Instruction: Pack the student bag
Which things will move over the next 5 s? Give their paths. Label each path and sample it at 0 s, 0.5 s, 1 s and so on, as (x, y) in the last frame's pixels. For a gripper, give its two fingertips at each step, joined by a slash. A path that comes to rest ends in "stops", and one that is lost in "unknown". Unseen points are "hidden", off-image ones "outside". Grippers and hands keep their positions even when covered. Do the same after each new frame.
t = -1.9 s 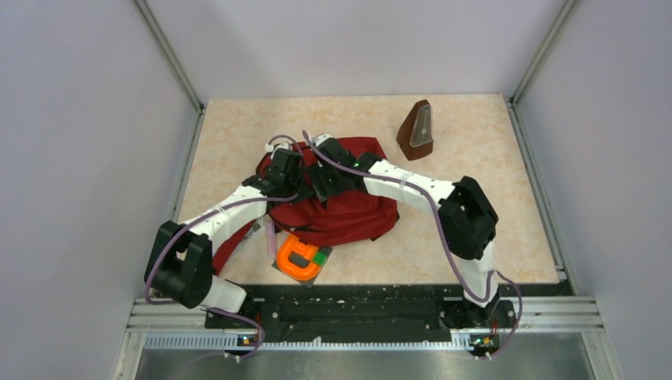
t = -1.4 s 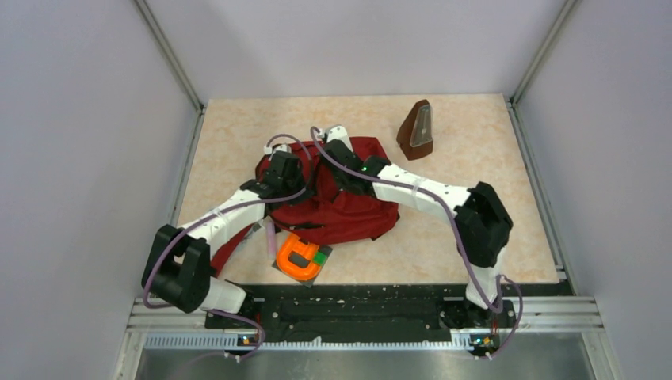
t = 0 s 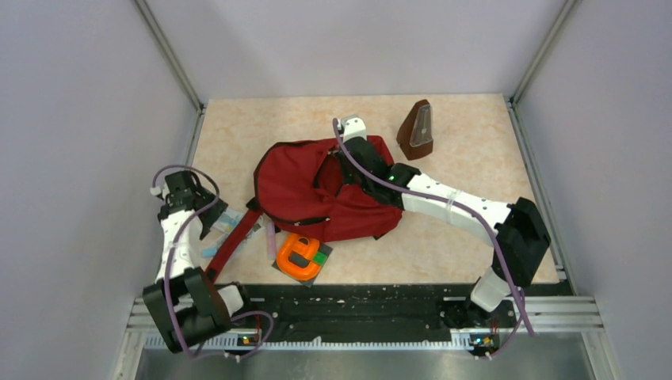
light blue blister pack: (224, 219) (224, 219) (223, 218) (217, 209) (228, 189) (286, 176) (322, 181) (334, 183) (341, 175) (345, 176) (348, 175)
robot's left gripper: (208, 228)/(222, 210) (213, 222)/(222, 210) (218, 217)/(222, 211) (191, 198)/(196, 191) (200, 182)/(208, 175) (281, 161)/(289, 158) (324, 178)/(331, 175) (329, 167)/(336, 164) (339, 159)/(345, 155) (312, 166)/(333, 159) (225, 209)/(244, 188)

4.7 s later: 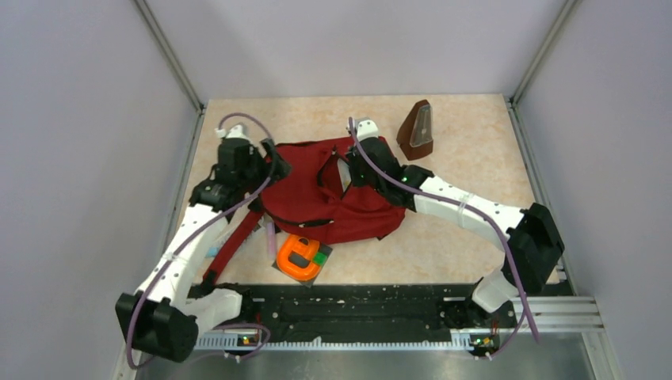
blue highlighter: (216, 248) (216, 248) (216, 248) (216, 248) (213, 244) (200, 230) hidden (226, 184) (309, 168) (339, 176) (345, 179)
robot's left gripper: (268, 177)/(290, 165) (211, 233)/(223, 206) (206, 256)/(209, 230) (208, 258)/(210, 240) (208, 252)/(209, 249) (196, 222)/(197, 217) (200, 184)/(204, 180) (209, 164)/(214, 162) (306, 153)/(309, 151) (335, 161)/(338, 159) (345, 169)/(348, 167)

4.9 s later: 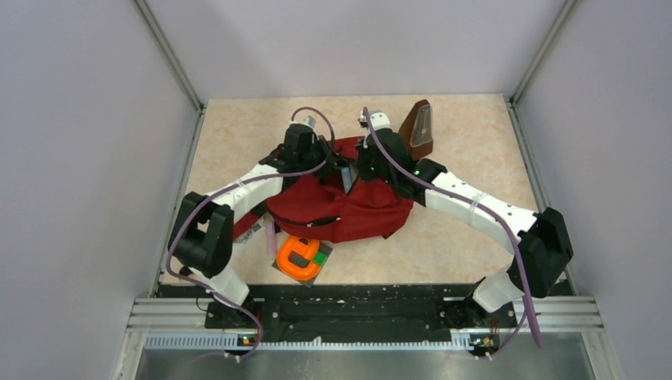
robot's left gripper: (343, 166)/(346, 164) (312, 174)/(332, 166) (254, 225)/(275, 209) (263, 247)/(280, 233) (254, 257)/(265, 244) (261, 252)/(275, 239) (260, 248)/(269, 240) (256, 252)/(266, 242) (258, 245)/(275, 234) (262, 245)/(271, 239) (260, 258)/(269, 249)

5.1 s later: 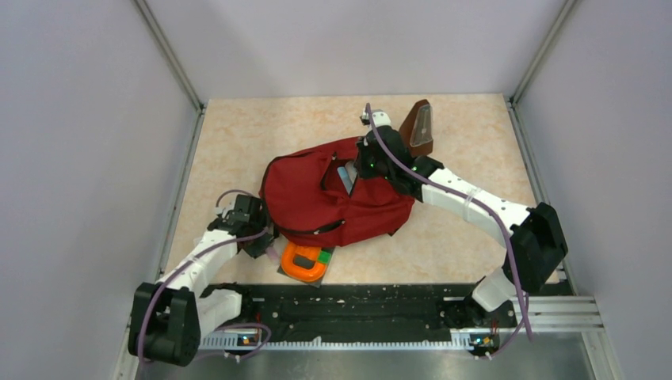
pink highlighter: (270, 250) (262, 212) (271, 178) (335, 172) (349, 180) (354, 178) (355, 176) stops
robot's left gripper: (265, 251)/(270, 246) (241, 230)/(244, 226) (273, 171)/(278, 169) (338, 173)/(341, 171) (349, 177)/(353, 175) (350, 164)/(358, 158) (296, 163)/(319, 156) (242, 209)/(259, 192) (259, 244)/(268, 231) (263, 221)/(270, 209) (251, 196)/(261, 186)

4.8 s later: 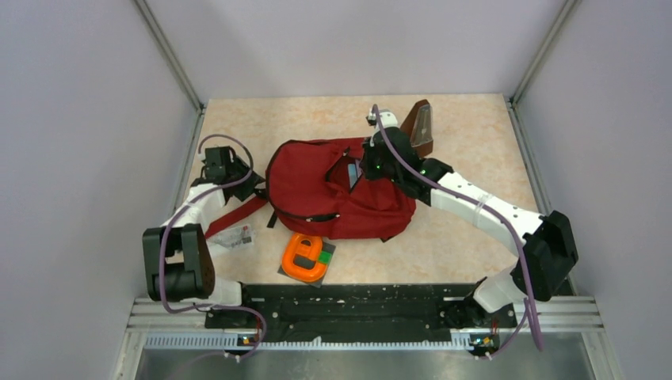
clear ruler set packet: (226, 241) (226, 241) (226, 241) (226, 241) (223, 241) hidden hidden (286, 129) (290, 134) (300, 149) (317, 150)
robot's left gripper: (254, 189)/(263, 179) (238, 214)/(252, 204) (245, 232)/(259, 225) (247, 235)/(256, 232) (251, 234)/(251, 234) (236, 195)/(236, 195) (235, 128)/(235, 128) (280, 119)/(280, 119) (285, 125)/(285, 125) (284, 137)/(290, 131) (296, 154)/(311, 153)
robot's right gripper: (362, 163)/(362, 163) (359, 164)/(359, 164) (358, 164)/(358, 164) (358, 164)/(358, 164) (360, 164)/(360, 164) (360, 158)/(381, 151) (298, 170)/(315, 149) (276, 164)/(295, 135) (289, 155)/(308, 131) (294, 144)/(294, 144) (327, 119)/(327, 119)

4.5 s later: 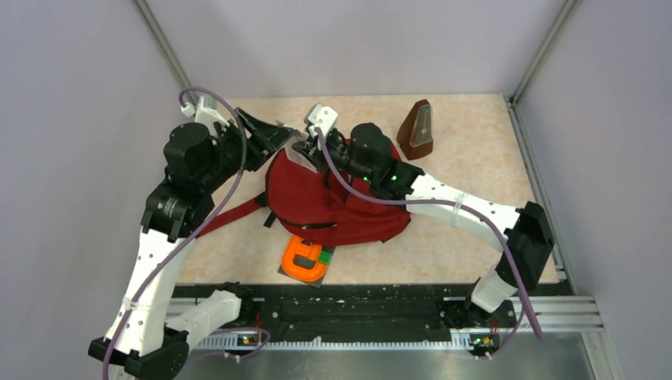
clear ruler set packet: (300, 150) (318, 150) (331, 150) (329, 147) (321, 170) (327, 193) (333, 196) (337, 190) (343, 184) stops
robot's left gripper: (281, 141)/(294, 129) (300, 156)/(314, 155) (325, 166)/(329, 166) (334, 169)/(334, 169) (318, 182)/(318, 182) (327, 203)/(327, 203) (331, 204)/(331, 204) (337, 193)/(337, 193) (351, 179)/(351, 179) (355, 192)/(355, 192) (360, 197)/(360, 197)
robot's right gripper: (295, 144)/(295, 144) (327, 123)/(327, 123) (327, 151)/(327, 151) (328, 150)/(328, 149) (354, 138)/(366, 141) (340, 158)/(357, 156) (348, 170)/(354, 168) stops

